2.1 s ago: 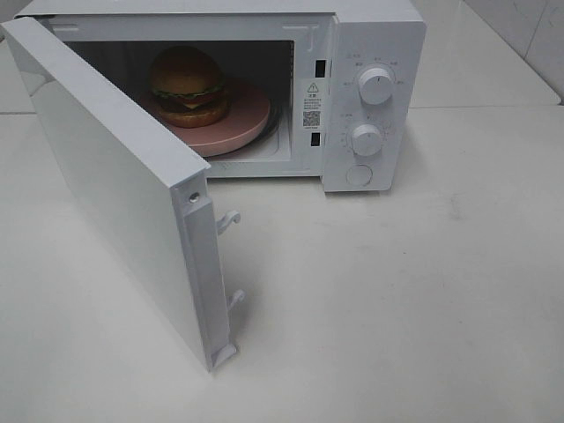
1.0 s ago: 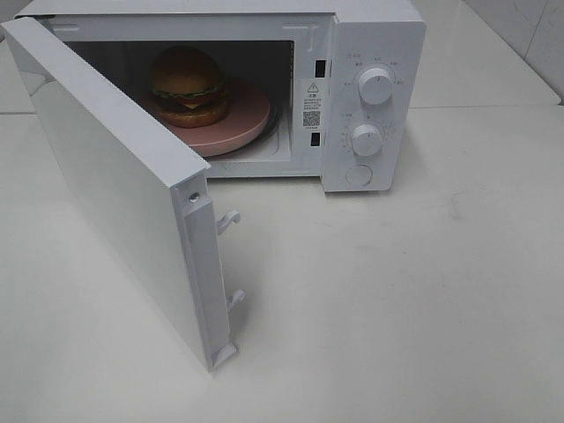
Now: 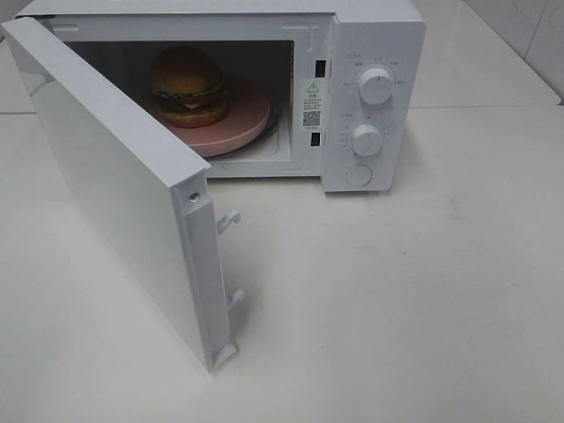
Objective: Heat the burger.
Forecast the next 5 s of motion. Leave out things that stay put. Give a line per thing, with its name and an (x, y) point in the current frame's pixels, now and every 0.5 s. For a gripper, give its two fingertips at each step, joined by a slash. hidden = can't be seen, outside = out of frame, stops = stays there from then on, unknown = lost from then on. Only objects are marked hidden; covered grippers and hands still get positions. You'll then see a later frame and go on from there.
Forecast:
white microwave door: (128, 183) (128, 183) (128, 183) (128, 183) (128, 183) (128, 183) (128, 183) (128, 183) (147, 166) (175, 139) (181, 116)
left gripper: outside outside outside outside outside outside outside (73, 158)/(77, 165) (105, 144)/(109, 151) (154, 121)/(158, 127) (170, 87)/(175, 92)

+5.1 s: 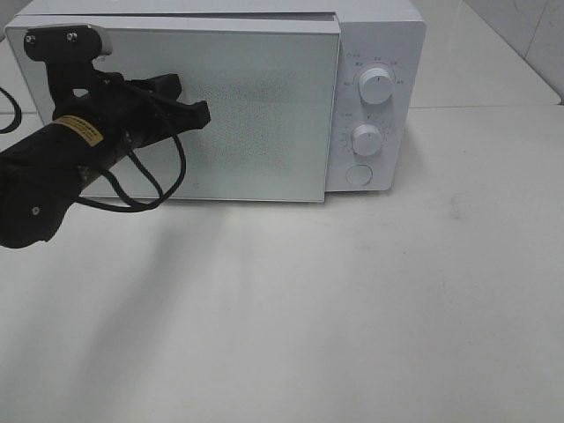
left gripper: (173, 80)/(179, 85) (223, 89)/(229, 93) (252, 92)/(258, 94) (222, 126)/(229, 128) (213, 188)/(227, 194) (107, 203)/(120, 211) (2, 205)/(11, 212) outside outside outside outside

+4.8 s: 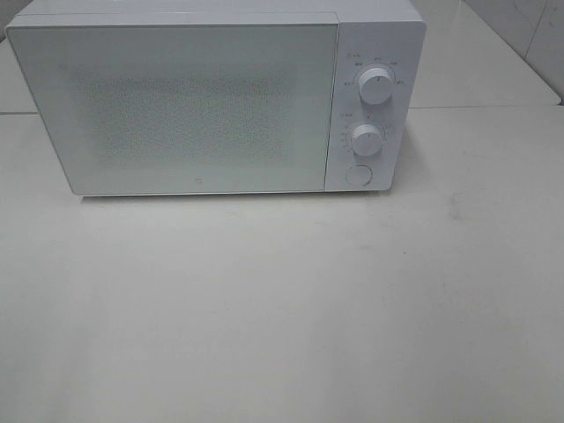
right gripper: outside outside outside outside outside (523, 136)/(530, 121) (504, 143)/(511, 129) (472, 169)/(487, 161) (434, 183)/(479, 183) (408, 165)/(458, 166) (383, 147)/(437, 148)

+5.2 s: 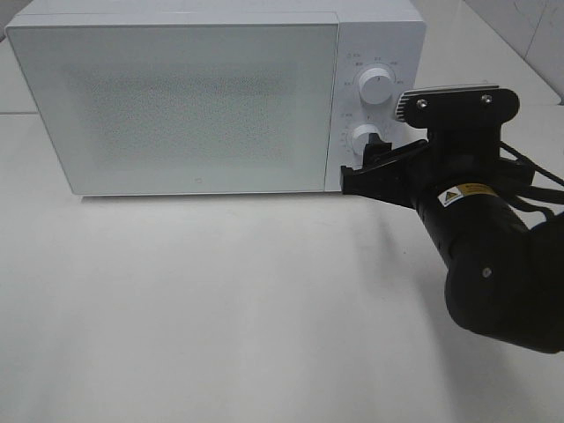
right gripper: (373, 139)/(428, 141) (352, 132)/(408, 134) (343, 128)/(396, 130) (341, 136)/(391, 138) (348, 137)/(384, 139) (351, 136)/(381, 140) (354, 132)/(379, 145) (361, 127)/(371, 152) (366, 125)/(366, 154) stops

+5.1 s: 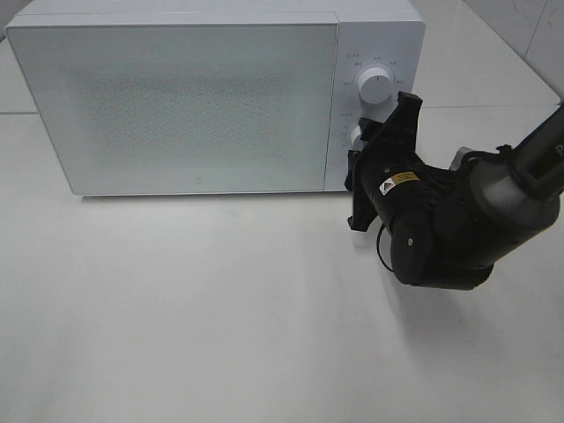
right gripper: (368, 125)/(362, 154) (362, 130)/(361, 168) (352, 138)/(358, 195) (344, 154)/(330, 182) (324, 263)/(337, 237) (360, 282)/(386, 237) outside outside outside outside outside

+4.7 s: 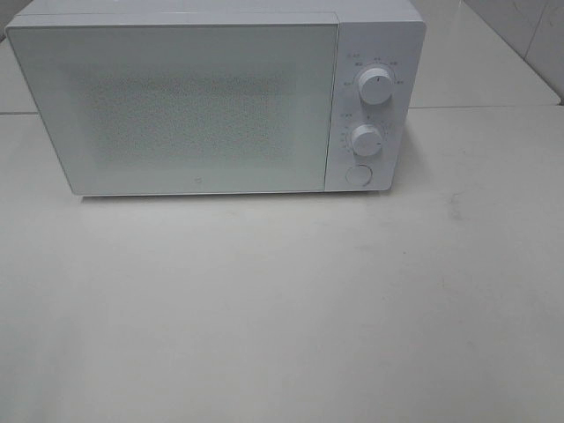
right gripper: outside outside outside outside (505, 137)/(511, 123) (477, 151)/(482, 138) (405, 182)/(411, 173) (368, 189)/(374, 184) (369, 173)/(382, 170) (380, 176)/(391, 177) (393, 183)/(397, 191)

